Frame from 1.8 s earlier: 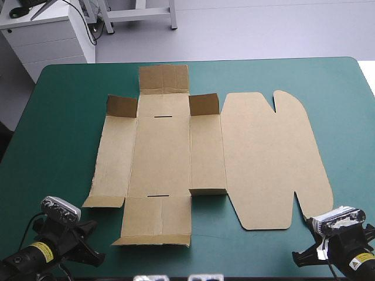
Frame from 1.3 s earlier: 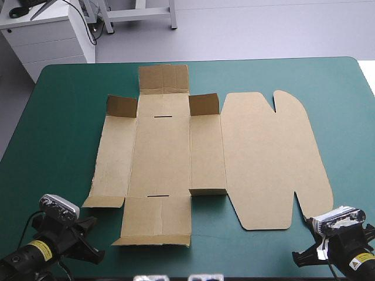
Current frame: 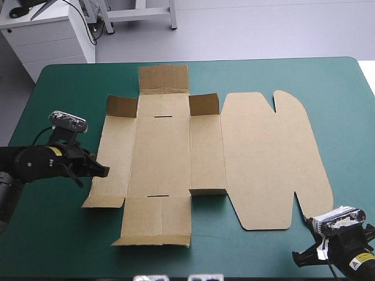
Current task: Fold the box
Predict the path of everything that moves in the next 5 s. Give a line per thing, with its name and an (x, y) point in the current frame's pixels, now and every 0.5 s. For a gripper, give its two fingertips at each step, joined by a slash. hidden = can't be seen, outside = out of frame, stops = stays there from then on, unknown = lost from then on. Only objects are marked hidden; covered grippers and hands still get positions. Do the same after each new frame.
left gripper: (96, 155)/(96, 159) (73, 153)/(75, 162) (83, 160)/(83, 168) (100, 169)/(96, 176) (108, 171)/(104, 176) (112, 169)/(108, 172) (112, 164)/(109, 166) (111, 158)/(109, 160) (111, 161)/(108, 164) (105, 168)/(101, 173) (98, 164)/(93, 168)

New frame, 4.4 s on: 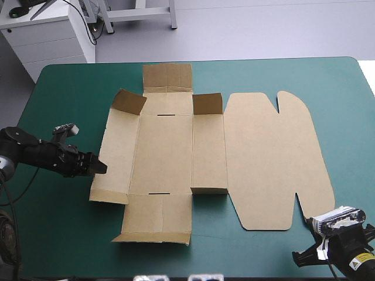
brown cardboard box: (213, 156) (213, 156) (213, 156) (213, 156) (213, 156) (214, 156) (214, 155) (221, 150) (225, 168) (220, 178) (214, 185)
left gripper: (107, 169)/(102, 173) (99, 164)/(94, 169) (91, 160)/(86, 164) (101, 165)/(95, 172) (119, 170)/(111, 178) (123, 175)/(118, 178) (125, 172)/(121, 175) (132, 149)/(129, 151) (143, 135)/(141, 135) (157, 129)/(156, 126) (162, 125)/(161, 121)

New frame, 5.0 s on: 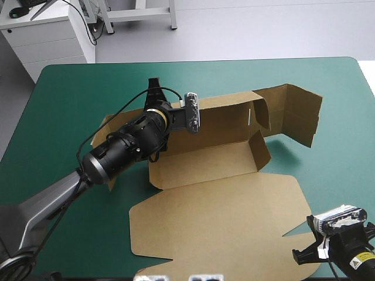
brown cardboard box: (213, 186) (210, 190) (209, 193) (208, 193) (208, 193) (208, 193) (208, 193) (203, 194) (201, 194) (200, 194) (195, 195)
right gripper: (307, 219)/(310, 216) (308, 216)/(311, 213) (308, 209)/(311, 206) (308, 180)/(310, 176) (297, 114)/(299, 110) (282, 97)/(283, 93) (272, 106)/(273, 103) (268, 119)/(269, 115) (262, 131)/(262, 127) (262, 143)/(263, 140) (258, 155)/(258, 152)

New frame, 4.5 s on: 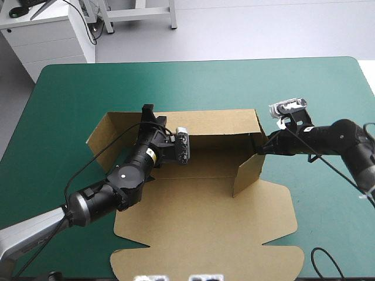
brown cardboard box: (200, 194) (195, 195) (191, 196) (186, 197) (186, 197) (187, 197) (190, 196) (195, 195) (200, 193) stops
left gripper: (162, 124)/(162, 118) (162, 124)/(162, 119) (162, 125)/(162, 119) (161, 125)/(161, 120) (161, 125)/(161, 120) (161, 126)/(161, 120) (162, 126)/(162, 121) (163, 128)/(163, 123) (164, 129)/(164, 124) stops
right gripper: (262, 143)/(263, 139) (258, 155)/(258, 151) (253, 167)/(254, 163) (249, 179)/(249, 175) (249, 178)/(250, 175) (245, 171)/(246, 167) (244, 163)/(246, 160) (247, 156)/(248, 152) (250, 149)/(251, 145) (249, 150)/(251, 147) (245, 163)/(246, 159)

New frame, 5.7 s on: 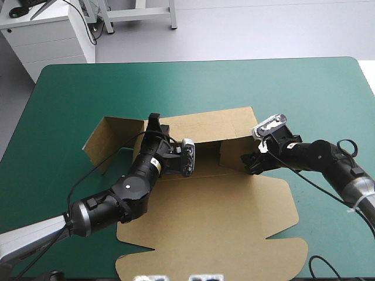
brown cardboard box: (201, 194) (204, 191) (203, 192) (198, 197) (197, 196) (205, 197) (205, 197) (205, 197) (206, 196) (211, 190) (218, 187)
left gripper: (165, 131)/(165, 125) (165, 130)/(165, 125) (165, 131)/(165, 125) (164, 131)/(164, 125) (160, 151)/(164, 123) (167, 164)/(174, 136) (133, 131)/(149, 138) (97, 105)/(116, 131) (66, 112)/(67, 116) (53, 110)/(53, 114) (53, 106)/(52, 110)
right gripper: (241, 159)/(243, 156) (238, 147)/(240, 143) (239, 148)/(240, 144) (243, 152)/(244, 149) (241, 149)/(243, 146) (241, 145)/(243, 141) (241, 145)/(243, 141) (241, 145)/(243, 141) (242, 142)/(244, 138) (249, 132)/(252, 128) (256, 128)/(260, 124)

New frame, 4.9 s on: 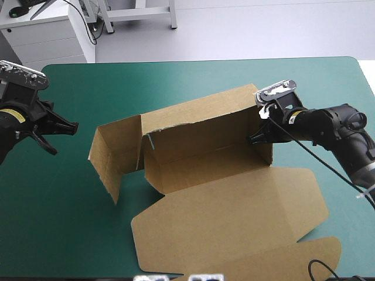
brown cardboard box: (218, 188) (218, 186) (217, 184) (217, 183) (217, 183) (217, 183) (217, 182) (221, 154) (235, 155) (240, 155) (246, 156)
left gripper: (52, 104)/(51, 108) (56, 110)/(55, 115) (60, 117)/(60, 121) (64, 123)/(64, 127) (64, 123)/(64, 127) (66, 124)/(66, 128) (67, 125)/(66, 129) (66, 124)/(65, 128) (65, 121)/(64, 125) (91, 131)/(90, 135) (124, 127)/(124, 131)
right gripper: (258, 128)/(262, 124) (252, 128)/(257, 124) (245, 129)/(252, 125) (238, 129)/(247, 125) (241, 113)/(253, 111) (237, 126)/(252, 120) (246, 133)/(251, 131) (270, 107)/(275, 105) (301, 109)/(307, 106) (309, 109)/(315, 105) (307, 109)/(314, 105)

